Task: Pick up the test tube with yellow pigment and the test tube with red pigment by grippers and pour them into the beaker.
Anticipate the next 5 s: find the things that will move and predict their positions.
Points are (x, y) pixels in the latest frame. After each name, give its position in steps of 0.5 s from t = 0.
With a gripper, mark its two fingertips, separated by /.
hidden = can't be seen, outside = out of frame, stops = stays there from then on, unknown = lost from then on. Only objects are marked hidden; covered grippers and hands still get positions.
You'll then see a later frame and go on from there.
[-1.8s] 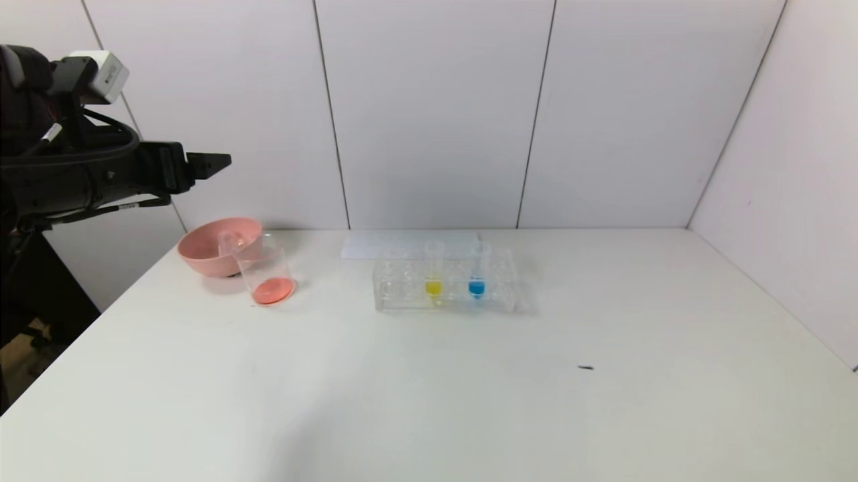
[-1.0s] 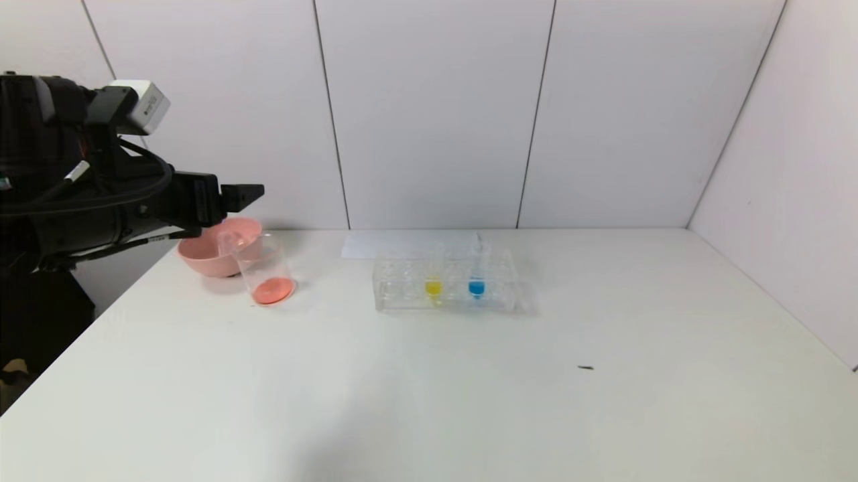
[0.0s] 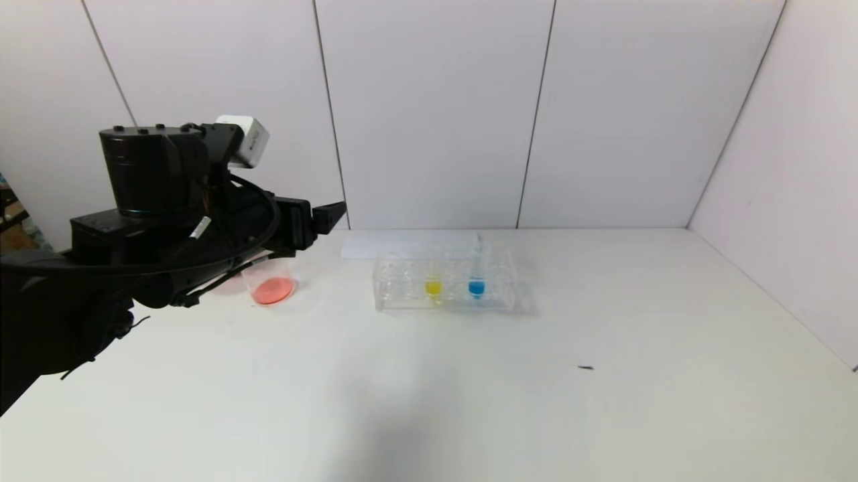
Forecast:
robot's left gripper: (274, 200)/(338, 207) (311, 220)/(374, 229) (331, 233)/(395, 243) (357, 243)/(419, 253) (377, 254)/(437, 265) (389, 254)/(448, 264) (399, 252)/(456, 262) (399, 254)/(454, 264) (407, 257)/(447, 264) (421, 259)/(434, 261) (421, 254)/(433, 256)

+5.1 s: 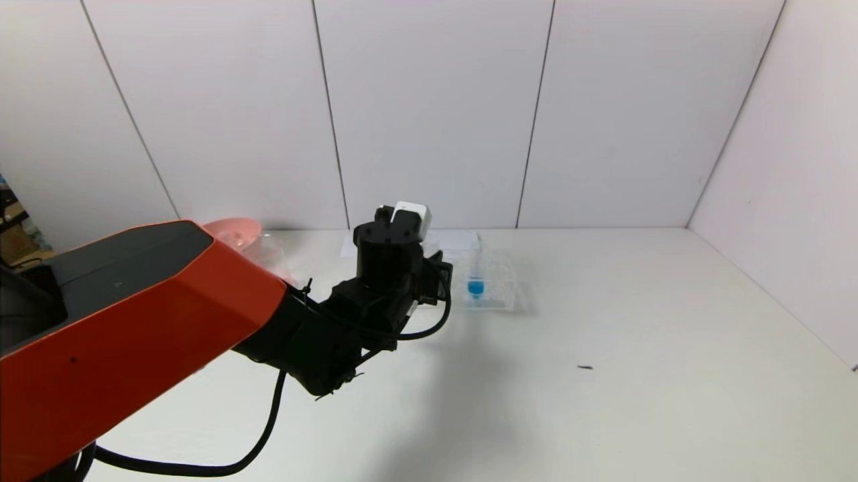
test tube with yellow pigment: (433, 266) (431, 246) (426, 232) (423, 221) (418, 211) (407, 202) (380, 192) (352, 183) (325, 175) (300, 169) (275, 163)
robot's left gripper: (420, 251)/(433, 254) (418, 236)/(432, 238) (416, 218)/(430, 221) (412, 204)/(426, 207) (410, 198)/(424, 201) (398, 192)/(413, 195) (370, 182)/(384, 184) (341, 173)/(356, 175) (312, 162)/(326, 164) (285, 153)/(300, 153) (260, 149)/(274, 150)

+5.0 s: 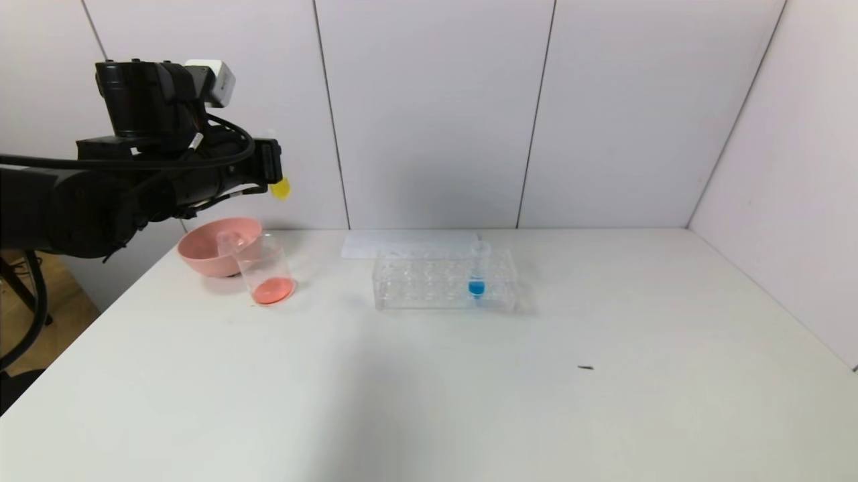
test tube with yellow pigment: (275, 163) (250, 158) (233, 155) (217, 153) (204, 153) (206, 167) (208, 181) (210, 194) (212, 199) stops
robot's left gripper: (260, 149)/(274, 150) (235, 144)/(250, 144) (210, 141)/(225, 141) (201, 134)/(216, 133) (184, 138)/(199, 137) (184, 153)/(199, 152) (188, 166)/(202, 166) (192, 180)/(206, 180) (194, 182)/(207, 182) (197, 187)/(210, 188) (198, 188)/(211, 190)

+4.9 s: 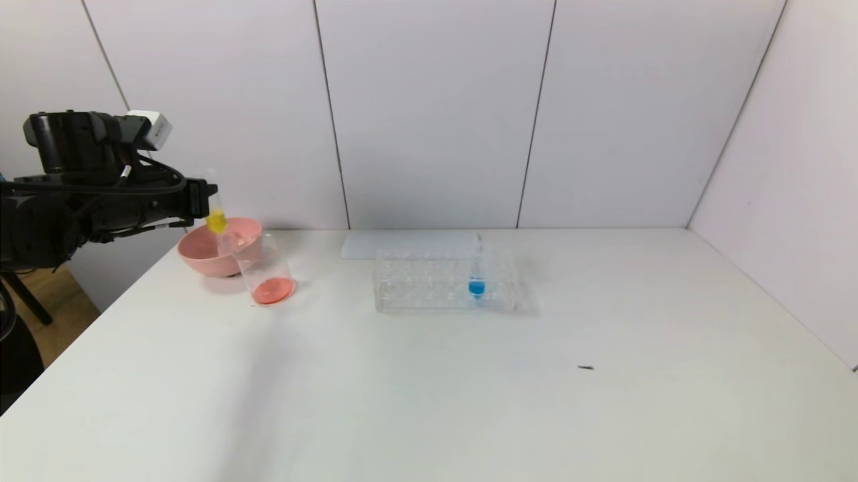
test tube with yellow pigment: (214, 202) (216, 208) (216, 214) (214, 216) (214, 215) (214, 215) (216, 216) (218, 219) (221, 225) (222, 229) (220, 235)
robot's left gripper: (198, 188)/(211, 189) (201, 194)/(215, 195) (202, 198)/(215, 201) (203, 202)/(215, 206) (205, 199)/(217, 203) (204, 198)/(216, 203) (207, 203)/(219, 208) (209, 204)/(221, 209) (213, 208)/(225, 213) (216, 213)/(227, 218) (214, 222)/(224, 227)

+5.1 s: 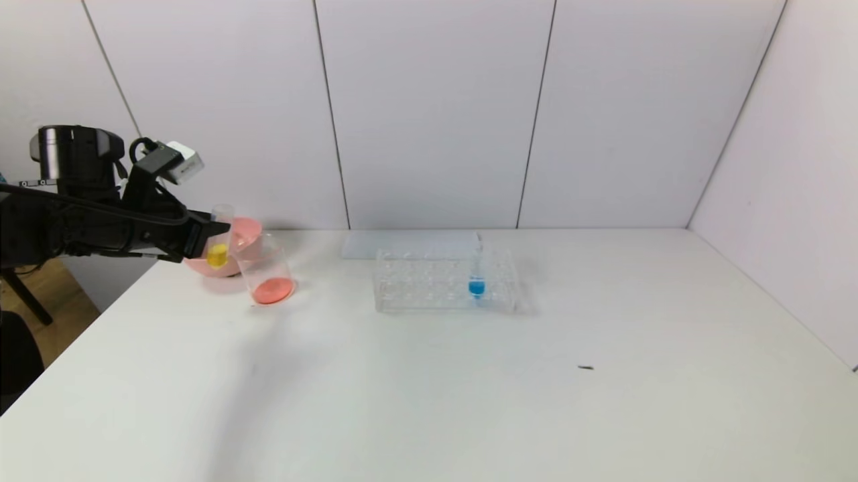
test tube with yellow pigment: (220, 236) (209, 235) (201, 241) (200, 242) (197, 242) (202, 242) (207, 241) stops
robot's left gripper: (213, 222)/(224, 227) (204, 219)/(215, 226) (198, 226)/(207, 234) (197, 228)/(206, 236) (198, 227)/(205, 236) (196, 229)/(203, 239) (207, 227)/(213, 238) (217, 226)/(222, 236) (220, 227)/(224, 238) (218, 227)/(221, 238) (213, 224)/(216, 235)

